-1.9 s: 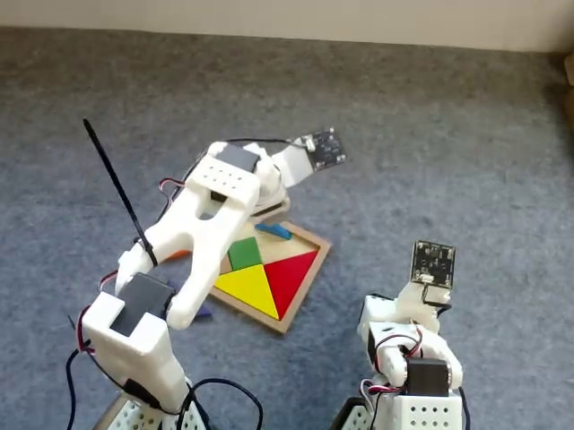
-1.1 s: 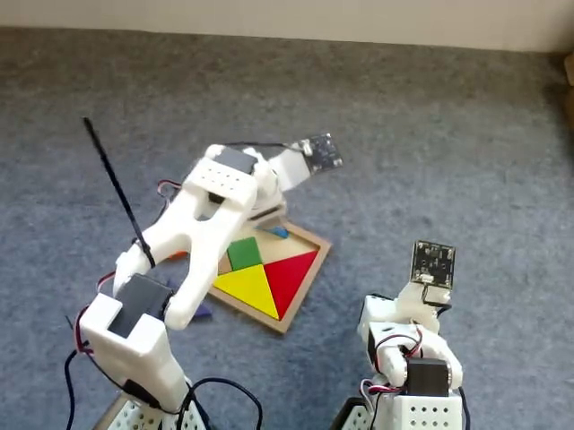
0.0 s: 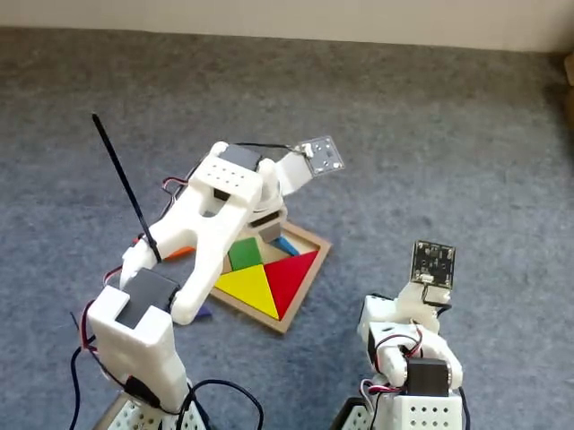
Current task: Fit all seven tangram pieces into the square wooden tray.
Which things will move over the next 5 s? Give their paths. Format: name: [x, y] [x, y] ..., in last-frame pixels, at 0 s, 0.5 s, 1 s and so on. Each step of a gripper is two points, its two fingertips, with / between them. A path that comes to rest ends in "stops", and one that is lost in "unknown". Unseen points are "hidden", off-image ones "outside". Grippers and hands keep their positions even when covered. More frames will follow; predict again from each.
small blue triangle: [283, 244] [282, 245] [274, 242] [267, 240] [262, 252] [269, 253] [277, 254] [280, 254] hidden hidden hidden
left gripper: [272, 240]/[267, 232] [285, 240]/[280, 233] [281, 242]/[277, 235] [269, 226]/[264, 220] [260, 245]/[256, 238] [258, 249]/[252, 243] [259, 255]/[254, 248] [260, 253]/[255, 247] [265, 256]/[260, 250] [250, 260]/[243, 252] [197, 254]/[185, 244]

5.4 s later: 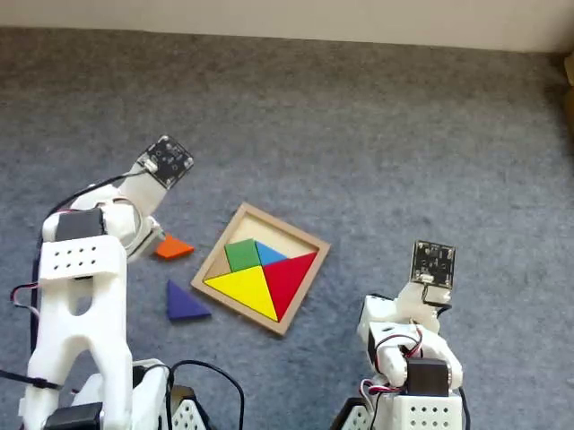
orange parallelogram: [163, 245] [163, 245] [163, 245] [165, 244] [181, 238] [195, 232] [195, 232] [195, 228] [196, 223] [198, 207] [239, 211]
left gripper: [151, 250]/[135, 236] [154, 253]/[138, 235] [158, 259]/[144, 234] [164, 269]/[156, 235] [167, 252]/[162, 231] [174, 242]/[168, 224] [182, 246]/[179, 223] [187, 244]/[186, 220] [191, 238]/[190, 215] [195, 224]/[192, 200] [232, 226]/[233, 202]

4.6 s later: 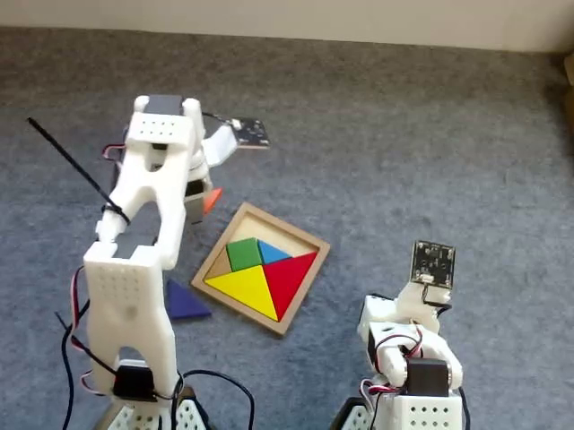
orange parallelogram: [199, 205] [245, 211] [260, 224] [276, 236] [288, 246] [286, 242] stops
purple triangle: [183, 304] [183, 304] hidden hidden hidden hidden [183, 304] [184, 304] [181, 294] [173, 269] [168, 254]
left gripper: [196, 222]/[193, 198] [238, 227]/[239, 202] [252, 238]/[255, 214] [266, 250]/[271, 226] [269, 255]/[274, 232] [229, 234]/[225, 212] [191, 248]/[180, 228] [177, 306]/[161, 283] [177, 317]/[159, 294] [152, 283]/[137, 271] [146, 261]/[127, 255]

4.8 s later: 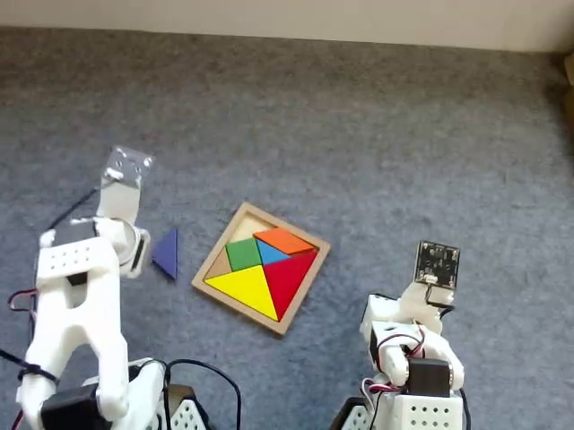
purple triangle: [168, 254] [168, 254] [168, 254] [168, 254] [168, 255] [170, 255] [177, 248] [205, 226] [227, 218] [238, 224] [240, 228]
left gripper: [136, 262]/[124, 257] [161, 258]/[132, 252] [183, 257]/[139, 251] [192, 263]/[145, 256] [188, 265]/[147, 257] [186, 263]/[151, 254] [192, 257]/[161, 245] [214, 238]/[195, 220] [233, 232]/[221, 210] [242, 238]/[233, 214] [247, 236]/[237, 213]

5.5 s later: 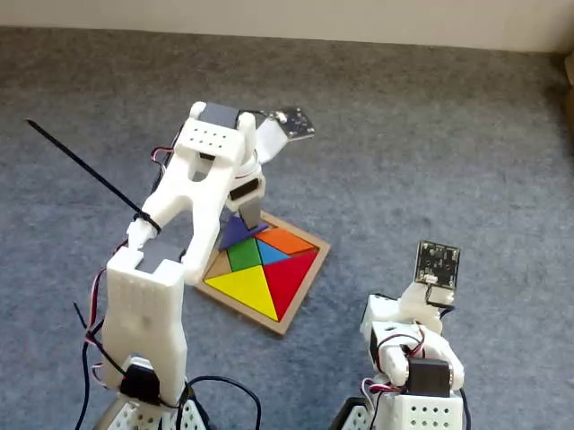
purple triangle: [239, 230] [239, 228] [239, 227] [241, 227] [244, 228] [250, 229] stops
left gripper: [253, 227]/[239, 205] [251, 240]/[242, 220] [254, 226]/[243, 210] [244, 217]/[234, 206] [234, 221]/[227, 213] [237, 227]/[231, 220] [242, 226]/[236, 220] [244, 222]/[239, 217] [239, 211]/[233, 207] [226, 213]/[220, 210] [215, 215]/[208, 212]

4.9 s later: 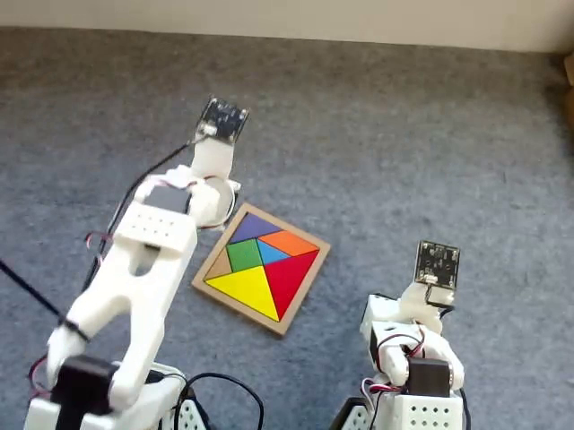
left gripper: [216, 215]/[209, 212] [214, 206]/[206, 203] [201, 193]/[193, 192] [155, 195]/[145, 198] [147, 236]/[138, 236] [151, 275]/[142, 274] [152, 293]/[143, 292] stops

